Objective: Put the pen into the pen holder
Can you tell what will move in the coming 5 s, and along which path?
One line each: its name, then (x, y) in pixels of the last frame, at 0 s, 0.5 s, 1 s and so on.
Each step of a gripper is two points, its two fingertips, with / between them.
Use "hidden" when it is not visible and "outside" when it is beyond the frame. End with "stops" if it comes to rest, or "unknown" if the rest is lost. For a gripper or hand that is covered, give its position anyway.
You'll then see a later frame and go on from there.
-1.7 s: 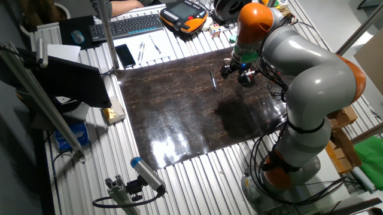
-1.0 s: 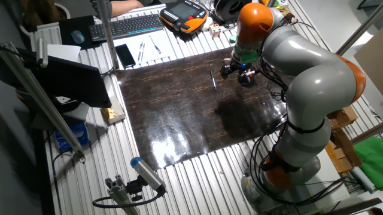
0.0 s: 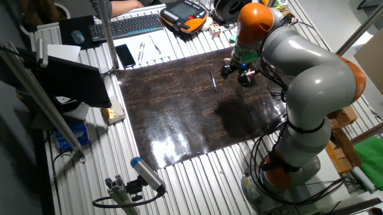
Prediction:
gripper: (224, 77)/(239, 73) (226, 78)/(237, 74) (230, 78)/(233, 76) (231, 77)/(231, 77) (231, 77)/(231, 77) (231, 77)/(231, 77) (231, 77)/(231, 77) (228, 76)/(229, 76) (219, 76)/(222, 75) (212, 74)/(217, 73) (210, 74)/(216, 73)

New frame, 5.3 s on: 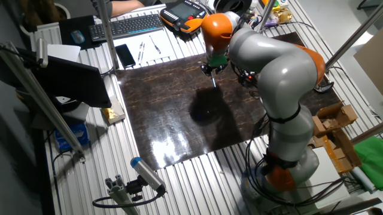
gripper: (209, 74)/(215, 73) (210, 74)/(216, 73) (210, 77)/(216, 75) (210, 79)/(216, 78) (211, 81)/(216, 80) (211, 83)/(217, 82) (211, 85)/(216, 84) (212, 85)/(215, 84) (213, 85)/(214, 85) (212, 83)/(213, 83) (213, 79)/(214, 78)

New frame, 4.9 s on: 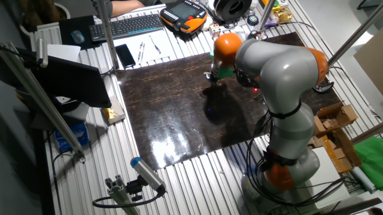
black and silver pen: (212, 75) (215, 71) (220, 69) (225, 68) (227, 68) (225, 68) (225, 68) (225, 69) (229, 66) (238, 60) (245, 62)
gripper: (213, 80)/(214, 80) (217, 75)/(217, 75) (222, 72)/(223, 72) (226, 71)/(226, 71) (228, 71)/(228, 70) (226, 71)/(226, 70) (226, 71)/(226, 70) (226, 70)/(226, 70) (227, 70)/(227, 69) (237, 63)/(238, 62) (247, 60)/(248, 59)

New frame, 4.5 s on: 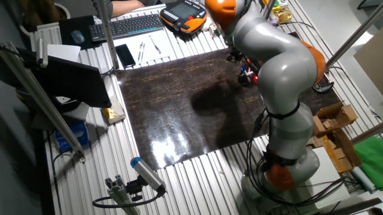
black and silver pen: (238, 60) (245, 62) (251, 63) (254, 64) (254, 65) (253, 67) (253, 68) (252, 69) (249, 71) (248, 72) (247, 74)
gripper: (238, 62)/(239, 61) (248, 60)/(249, 59) (257, 62)/(258, 61) (260, 64)/(261, 63) (260, 65)/(260, 64) (258, 66)/(259, 66) (256, 68)/(257, 68) (255, 69)/(255, 68) (252, 69)/(252, 69) (251, 68)/(251, 68) (246, 66)/(246, 66)

